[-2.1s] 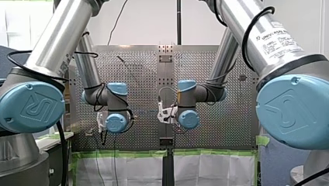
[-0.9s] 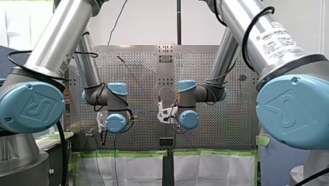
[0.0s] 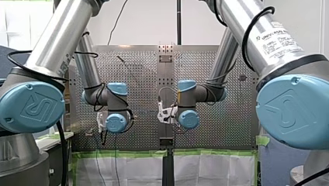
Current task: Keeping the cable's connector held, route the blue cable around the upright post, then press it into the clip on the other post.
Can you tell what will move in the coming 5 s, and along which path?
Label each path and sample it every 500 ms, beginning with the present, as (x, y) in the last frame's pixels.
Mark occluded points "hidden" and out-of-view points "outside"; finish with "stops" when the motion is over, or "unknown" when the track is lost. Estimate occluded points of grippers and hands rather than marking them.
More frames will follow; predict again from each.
blue cable: (116, 145) (116, 145) (116, 145) (116, 145) (115, 145) (115, 145) (114, 148) (114, 147) (114, 142) (114, 136) (113, 129)
robot's left gripper: (129, 113) (129, 113) (129, 113) (129, 113) (129, 113) (129, 114) (129, 121) (129, 120) (130, 112) (127, 102) (126, 84)
robot's right gripper: (176, 110) (176, 110) (176, 110) (176, 110) (176, 110) (176, 110) (177, 123) (176, 121) (170, 106) (168, 85) (166, 75)

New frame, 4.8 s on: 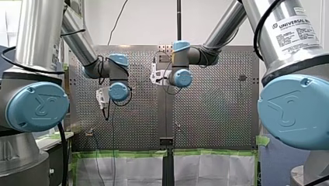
blue cable: (114, 133) (113, 125) (107, 118) (100, 112) (99, 108) (107, 106) (103, 107) (99, 111) (105, 117) (110, 120) (116, 121)
robot's left gripper: (126, 91) (124, 73) (119, 54) (114, 46) (113, 45) (112, 42) (111, 46) (111, 55) (112, 66) (113, 73) (114, 73)
robot's right gripper: (167, 77) (164, 74) (161, 71) (157, 64) (155, 53) (155, 45) (154, 43) (151, 49) (149, 66) (149, 80) (151, 88)

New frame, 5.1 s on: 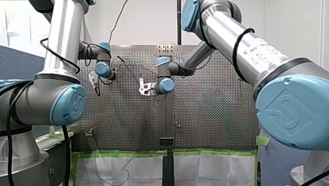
blue cable: (117, 121) (118, 119) (119, 117) (120, 115) (122, 116) (123, 115) (124, 113) (124, 112) (124, 109) (125, 107) (125, 105)
robot's right gripper: (152, 90) (155, 99) (160, 123) (163, 139) (169, 155) (181, 173) (188, 172) (193, 163) (195, 155) (198, 148) (197, 141)

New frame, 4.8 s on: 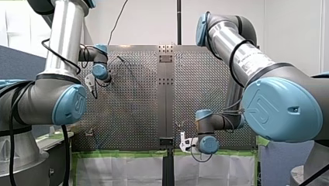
robot's left gripper: (109, 78) (108, 78) (108, 79) (108, 80) (108, 79) (107, 80) (105, 83) (105, 84) (109, 80) (109, 78) (106, 79)
robot's right gripper: (197, 145) (197, 131) (200, 123) (202, 131) stops

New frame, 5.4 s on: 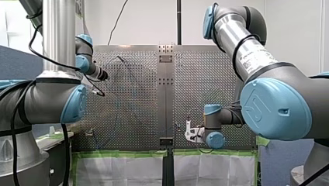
robot's left gripper: (106, 76) (106, 74) (108, 66) (108, 56) (107, 48) (108, 42) (112, 39) (116, 35) (118, 39) (121, 39) (121, 44)

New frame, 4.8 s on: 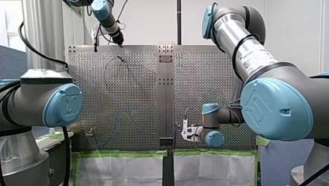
robot's left gripper: (122, 41) (120, 45) (117, 48) (113, 48) (112, 48) (112, 48) (114, 47) (122, 46) (131, 54) (140, 60) (141, 66)

